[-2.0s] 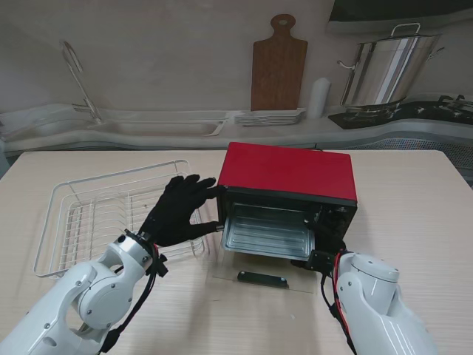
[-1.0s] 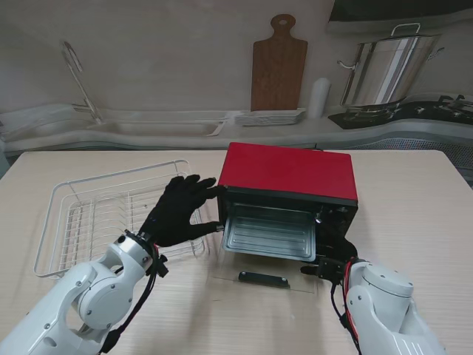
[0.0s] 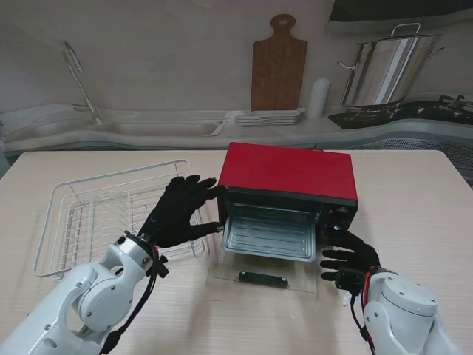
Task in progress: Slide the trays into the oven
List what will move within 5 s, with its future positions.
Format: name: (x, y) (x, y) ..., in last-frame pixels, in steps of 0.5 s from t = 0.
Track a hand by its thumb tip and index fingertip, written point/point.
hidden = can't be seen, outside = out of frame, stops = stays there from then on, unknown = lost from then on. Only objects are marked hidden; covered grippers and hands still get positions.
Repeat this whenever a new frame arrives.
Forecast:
metal baking tray: (271, 231) (271, 231) (271, 231) (271, 231) (271, 231) (271, 231) (271, 229) (271, 224) (272, 218) (273, 212) (274, 205)
right hand: (335, 227)/(321, 239) (338, 227)/(331, 240) (302, 242)/(298, 229) (265, 271)/(259, 253) (241, 277)/(245, 267) (241, 276)/(244, 267) (241, 277)/(245, 260) (242, 272)/(244, 253) (242, 262)/(242, 244) (239, 251)/(242, 234) (237, 240)/(244, 225)

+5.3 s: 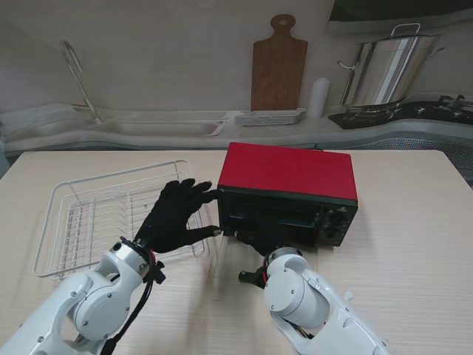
left hand: (220, 231)/(221, 193) (220, 231)/(221, 193) (220, 231)/(220, 192) (219, 231)/(220, 192) (219, 231)/(220, 193) (220, 234)/(222, 197) (221, 238)/(224, 201) (219, 241)/(222, 204) (219, 244)/(220, 206) stops
right hand: (236, 234)/(245, 220) (234, 231)/(247, 215) (234, 229)/(248, 212) (236, 237)/(246, 217) (240, 258)/(244, 237) (245, 289)/(241, 266) (246, 315)/(240, 290) (243, 327)/(239, 302) (243, 324)/(242, 297) (247, 319)/(247, 291) (250, 311)/(250, 279)

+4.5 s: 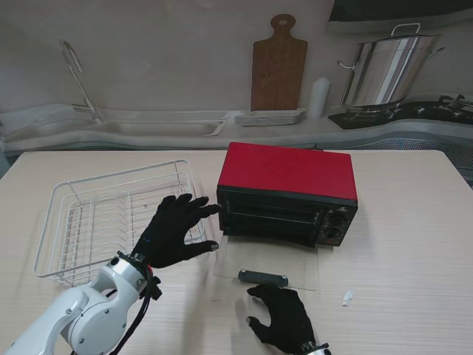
glass oven door: (268, 261) (268, 254) (268, 243) (269, 231) (271, 220) (272, 216) stops
left hand: (218, 246)/(220, 208) (216, 245)/(218, 207) (215, 245)/(217, 207) (214, 244)/(217, 206) (215, 244)/(217, 206) (215, 244)/(218, 206) (216, 244)/(218, 207) (216, 246)/(219, 208) (226, 256)/(226, 215) (231, 265)/(228, 225) (231, 267)/(227, 229)
right hand: (248, 319)/(248, 291) (251, 311)/(251, 279) (253, 291)/(256, 260) (256, 268)/(261, 238) (257, 247)/(263, 219) (256, 239)/(263, 212) (256, 237)/(264, 210) (256, 239)/(264, 210) (258, 251)/(263, 217) (262, 266)/(264, 230) (260, 266)/(261, 231)

